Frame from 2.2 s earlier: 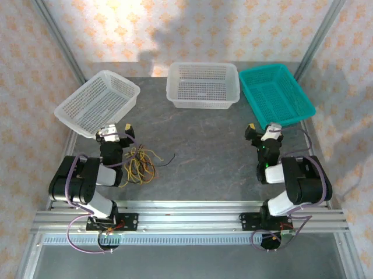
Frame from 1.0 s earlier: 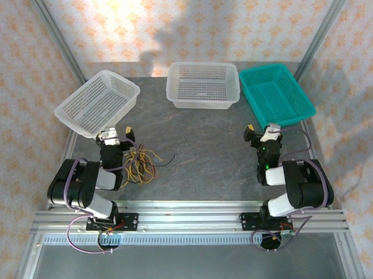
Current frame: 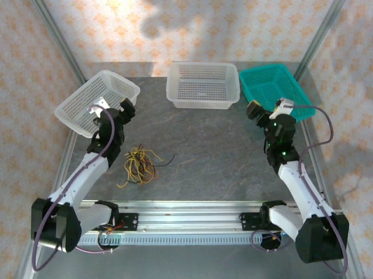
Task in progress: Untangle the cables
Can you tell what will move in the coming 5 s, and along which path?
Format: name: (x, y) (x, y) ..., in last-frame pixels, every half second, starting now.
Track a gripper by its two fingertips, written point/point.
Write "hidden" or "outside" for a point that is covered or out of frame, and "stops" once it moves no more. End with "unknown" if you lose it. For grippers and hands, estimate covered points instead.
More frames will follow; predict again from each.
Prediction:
white plastic basket: (98, 105) (98, 105) (98, 105) (98, 105) (95, 105) (98, 109) (122, 102) (126, 102) stops
robot's left gripper: (105, 113)/(124, 101) (115, 103)/(136, 97) (103, 120)/(124, 117) (104, 120)/(121, 120) (108, 118)/(117, 118) (125, 111)/(130, 111) (148, 105)/(153, 105) (147, 106)/(160, 106) (145, 109)/(159, 107) (148, 113)/(160, 109) (144, 114)/(156, 109)
robot's right gripper: (255, 103)/(274, 109) (238, 100)/(256, 106) (192, 108)/(210, 105) (182, 115)/(199, 109) (184, 114)/(201, 109) (189, 116)/(206, 113) (213, 111)/(231, 113) (221, 112)/(243, 113) (206, 108)/(223, 101) (198, 100)/(214, 91) (200, 101)/(214, 92)

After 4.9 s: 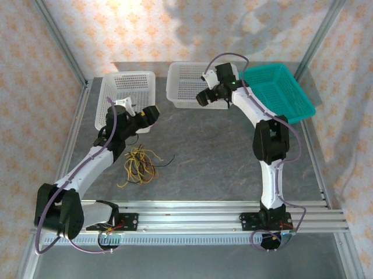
white plastic basket: (203, 85) (202, 90) (200, 95) (200, 100) (199, 102) (199, 102) (199, 102) (199, 102) (199, 102) (194, 103) (189, 104)
teal plastic basket: (276, 96) (276, 96) (276, 96) (276, 96) (276, 96) (276, 96) (276, 96) (274, 96) (270, 98) (260, 100) (249, 102)
robot's left gripper: (145, 113)/(157, 108) (144, 114)/(155, 110) (143, 114)/(154, 110) (135, 112)/(146, 107) (138, 114)/(151, 110) (168, 112)/(182, 110) (197, 117)/(211, 117) (198, 117)/(211, 118) (191, 112)/(205, 112) (166, 106)/(180, 103) (138, 103)/(156, 97)
robot's right gripper: (200, 99)/(214, 90) (201, 105)/(213, 97) (189, 110)/(193, 107) (174, 111)/(179, 110) (186, 96)/(197, 95) (251, 89)/(264, 95) (253, 95)/(267, 103) (244, 94)/(259, 102) (232, 99)/(245, 105) (212, 101)/(226, 105) (212, 96)/(227, 100)

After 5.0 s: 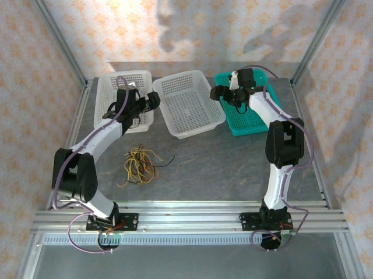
white plastic basket: (124, 102) (124, 102) (127, 103) (145, 107) (152, 106) (150, 106) (151, 102) (148, 100) stops
white plastic basket: (189, 104) (189, 104) (191, 104) (203, 104) (210, 106) (208, 104) (207, 101) (204, 97) stops
teal plastic basket: (249, 102) (249, 102) (250, 102) (260, 103) (268, 107) (267, 108) (266, 110) (260, 107) (258, 103) (257, 99) (257, 98)
robot's left gripper: (138, 104)/(156, 97) (141, 105)/(159, 100) (154, 107)/(169, 105) (171, 114)/(184, 114) (175, 113)/(190, 114) (171, 105)/(186, 106) (175, 101)/(185, 103) (169, 97)/(179, 98) (169, 97)/(181, 98) (170, 97)/(182, 97) (157, 90)/(175, 90)
robot's right gripper: (212, 96)/(227, 100) (210, 95)/(225, 99) (213, 99)/(226, 103) (224, 103)/(236, 108) (234, 107)/(243, 111) (234, 107)/(242, 111) (232, 107)/(238, 110) (228, 100)/(236, 104) (228, 96)/(234, 98) (224, 92)/(232, 93) (231, 91)/(242, 93)

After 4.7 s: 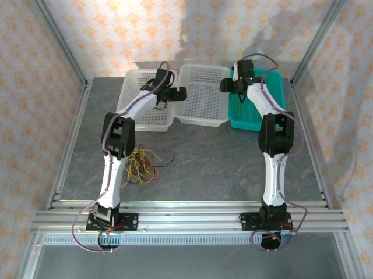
robot's left gripper: (165, 95)/(183, 94) (153, 108)/(168, 108) (146, 139)/(155, 137) (148, 132)/(156, 129) (150, 127)/(158, 125) (152, 132)/(165, 130) (139, 124)/(152, 120) (134, 125)/(146, 121) (129, 122)/(144, 117) (110, 145)/(129, 134) (121, 171)/(137, 158)
robot's right gripper: (223, 87)/(235, 88) (244, 112)/(253, 115) (252, 144)/(257, 148) (260, 128)/(264, 133) (265, 124)/(269, 129) (251, 133)/(258, 138) (218, 133)/(226, 136) (222, 119)/(229, 123) (223, 118)/(234, 123) (195, 138)/(207, 138) (193, 119)/(212, 120)

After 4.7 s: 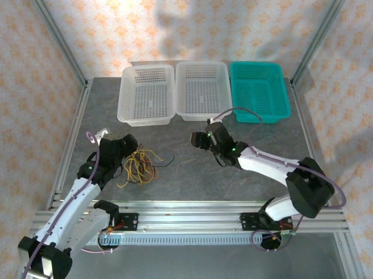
yellow cable: (142, 166) (147, 165) (153, 165) (179, 160) (199, 157) (202, 157) (202, 157) (200, 157) (200, 157) (200, 157) (200, 153)
yellow cable: (135, 166) (139, 166) (144, 166) (168, 161) (188, 157) stops
black cable: (146, 164) (151, 163) (156, 162) (181, 157) (197, 154) stops
thin orange cable: (145, 165) (149, 165) (152, 164) (178, 160) (198, 157) (202, 156) stops
robot's left gripper: (112, 151)/(130, 139) (124, 168)/(139, 156) (134, 165)/(149, 154) (161, 159)/(177, 154) (190, 151)/(206, 148) (173, 140)/(191, 137) (178, 140)/(195, 138) (172, 142)/(189, 141) (170, 144)/(186, 143) (172, 141)/(188, 139) (175, 141)/(192, 139)
robot's right gripper: (195, 136)/(208, 137) (194, 117)/(213, 119) (195, 116)/(214, 118) (218, 114)/(236, 122) (228, 128)/(246, 138) (215, 136)/(228, 137) (212, 143)/(222, 142) (208, 146)/(216, 144) (210, 150)/(217, 148) (214, 152)/(218, 151) (216, 149)/(216, 149)

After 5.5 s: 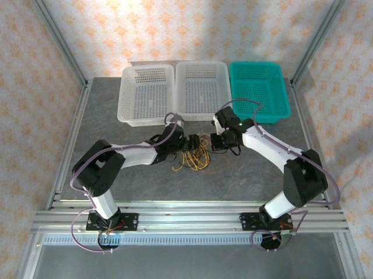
yellow cable: (200, 152) (201, 147) (203, 138) (210, 129) (223, 100) (237, 98) (253, 96) (265, 94) (256, 86) (268, 79) (255, 93)
robot's left gripper: (180, 142)/(197, 140) (180, 146)/(197, 144) (180, 146)/(196, 144) (180, 146)/(197, 144) (180, 146)/(196, 144) (179, 146)/(196, 145) (179, 145)/(198, 144) (181, 125)/(200, 125) (188, 105)/(208, 105) (200, 94)/(220, 94) (201, 100)/(220, 101)
robot's right gripper: (215, 145)/(215, 145) (216, 137)/(216, 137) (222, 123)/(222, 123) (238, 106)/(238, 106) (261, 93)/(261, 93) (294, 97)/(294, 97) (304, 95)/(304, 95) (286, 95)/(286, 95) (276, 82)/(276, 82) (273, 74)/(273, 74) (261, 88)/(261, 88)

